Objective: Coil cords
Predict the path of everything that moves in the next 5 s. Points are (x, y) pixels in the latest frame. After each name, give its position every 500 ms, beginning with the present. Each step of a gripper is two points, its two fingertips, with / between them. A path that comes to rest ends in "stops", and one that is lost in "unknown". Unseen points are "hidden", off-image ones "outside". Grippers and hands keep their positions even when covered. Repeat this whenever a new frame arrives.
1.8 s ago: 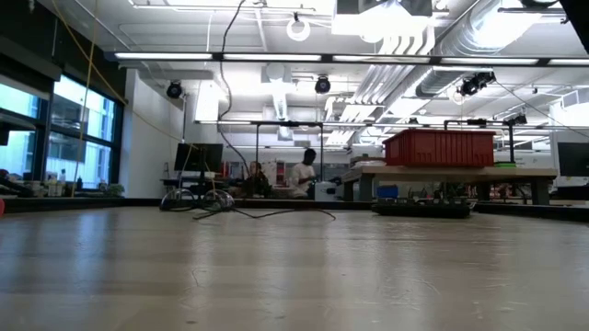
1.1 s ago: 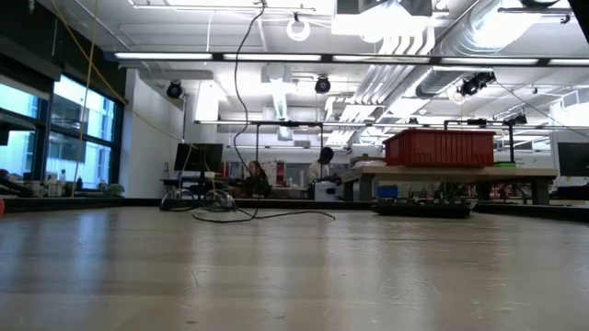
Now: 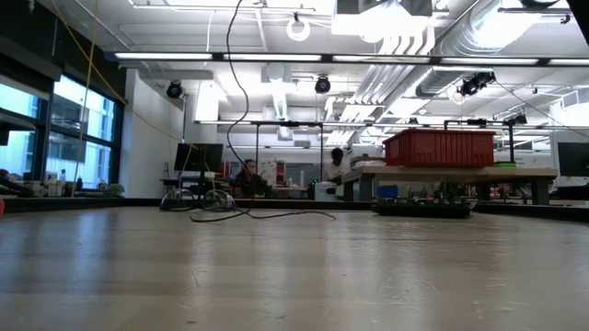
black cord: (237, 154) (233, 152) (229, 150) (229, 147) (232, 146) (234, 146) (235, 144) (236, 141) (236, 139) (235, 137) (231, 135)

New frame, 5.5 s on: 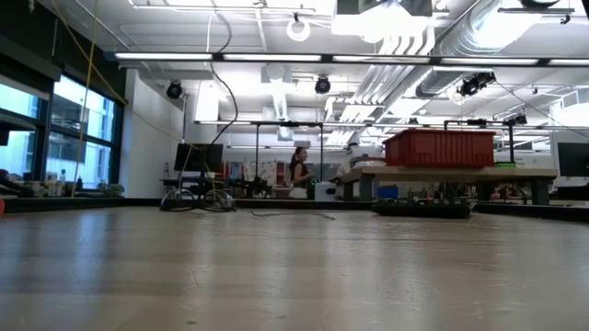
right gripper: outside (254, 4)/(252, 0) (245, 15)/(241, 7) (236, 26)/(229, 14) (234, 27)/(226, 14) (240, 13)/(233, 2) (241, 7)/(236, 0) (241, 4)/(238, 0) outside outside outside

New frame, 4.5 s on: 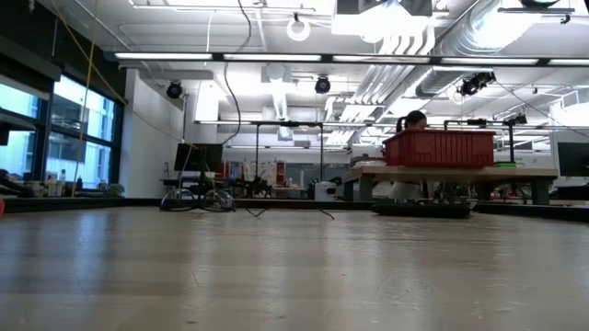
black cord: (237, 134) (228, 139) (222, 183) (201, 156) (210, 145) (206, 142) (197, 146) (188, 152) (182, 156) (193, 154) (195, 153)

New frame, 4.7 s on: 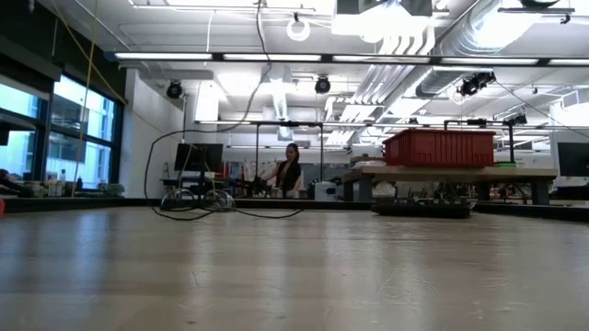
black cord: (197, 153) (193, 153) (189, 152) (188, 149) (201, 146) (207, 140) (208, 136) (209, 132) (203, 132) stops

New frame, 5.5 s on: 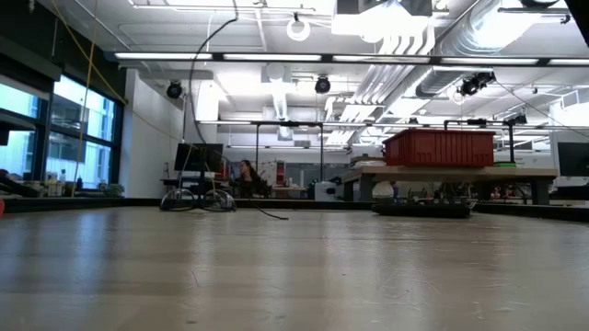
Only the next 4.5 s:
black cord: (206, 125) (195, 127) (194, 126) (200, 125) (182, 128) (191, 127) (190, 127) (185, 126) (199, 123) (213, 120)

